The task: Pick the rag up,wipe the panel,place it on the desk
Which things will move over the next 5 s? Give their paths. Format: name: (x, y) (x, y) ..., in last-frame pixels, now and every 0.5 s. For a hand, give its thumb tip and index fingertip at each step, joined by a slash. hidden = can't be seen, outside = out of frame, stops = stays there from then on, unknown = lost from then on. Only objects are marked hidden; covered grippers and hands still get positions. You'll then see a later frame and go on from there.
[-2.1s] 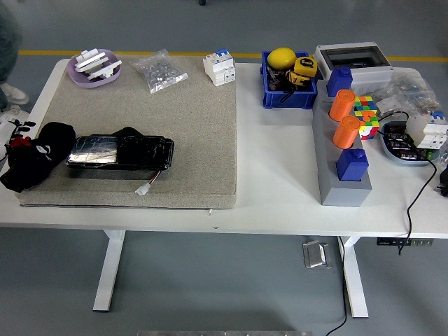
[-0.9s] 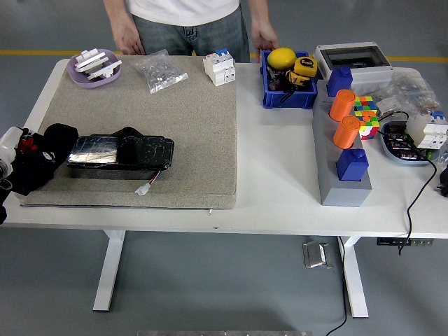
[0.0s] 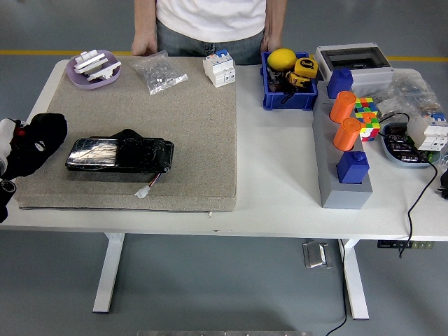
black cloth rag: (35, 144) (32, 136) (35, 136) (36, 136) (37, 136) (45, 148) (65, 157) (92, 162) (120, 163) (151, 172) (147, 169)
glossy black panel: (120, 154) (118, 164) (118, 165) stops
robot hand: (26, 138)/(29, 127) (22, 129)/(26, 117) (25, 130)/(29, 118) (25, 129)/(29, 117) (27, 129)/(31, 117) (35, 140)/(39, 127) (56, 149)/(60, 136) (84, 154)/(89, 141) (114, 155)/(119, 142) (149, 162)/(155, 150) (144, 160)/(150, 146)
human hand on the left: (153, 55)/(146, 62) (149, 60)/(143, 66) (152, 102)/(150, 112) (125, 135)/(136, 138) (118, 144)/(134, 145) stops
human hand on the right: (263, 57)/(268, 63) (262, 59)/(267, 65) (261, 57)/(267, 64) (259, 33)/(266, 41) (258, 19)/(264, 27) outside outside outside outside outside outside

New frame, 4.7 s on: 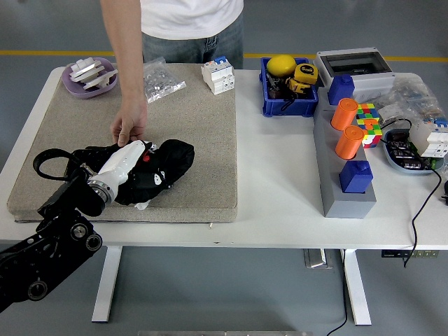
black cloth rag: (154, 172) (143, 167) (113, 164) (84, 161) (64, 161) (70, 160) (106, 163) (137, 168) (145, 170) (134, 167) (109, 164)
robot hand: (152, 162)/(158, 149) (139, 158)/(144, 144) (106, 156)/(112, 142) (75, 154)/(80, 141) (54, 154)/(59, 140) (61, 154)/(65, 139) (98, 155)/(104, 141) (133, 159)/(139, 146) (142, 160)/(148, 147) (130, 159)/(135, 145) (102, 157)/(107, 143)

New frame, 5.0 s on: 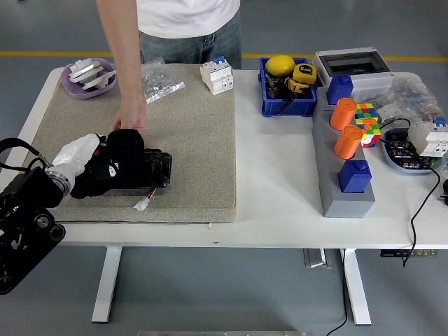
black cloth rag: (109, 164) (74, 161) (57, 161) (84, 162) (117, 167) (144, 172) (148, 171) (139, 168) (117, 164) (92, 161) (69, 160)
robot hand: (102, 157)/(107, 143) (65, 155)/(71, 141) (48, 155)/(53, 141) (76, 155)/(82, 142) (111, 158)/(117, 145) (142, 162)/(148, 148) (147, 161)/(153, 148) (136, 158)/(143, 145) (112, 156)/(119, 142) (85, 154)/(92, 140) (61, 154)/(68, 140)

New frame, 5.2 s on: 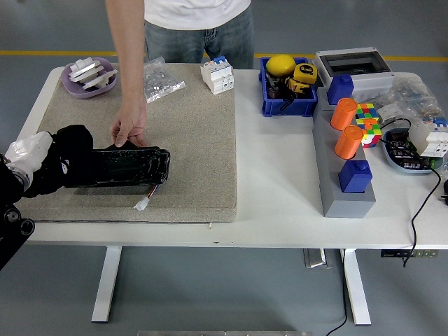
black cloth rag: (60, 160) (41, 161) (37, 160) (38, 165) stops
robot hand: (52, 154)/(58, 141) (32, 154)/(37, 140) (27, 153)/(33, 138) (30, 156)/(36, 141) (31, 158)/(38, 143) (32, 155)/(41, 140) (33, 150)/(42, 136) (40, 138)/(34, 117) (31, 107)/(21, 96) (31, 85)/(23, 81) (34, 72)/(28, 70)
human hand on the left: (118, 146)/(136, 146) (127, 117)/(141, 119) (130, 9)/(127, 15) (31, 43)/(26, 49) outside outside outside outside outside outside outside
human hand on the right: outside (255, 14)/(257, 19) (227, 32)/(233, 36) outside outside outside outside outside outside outside outside

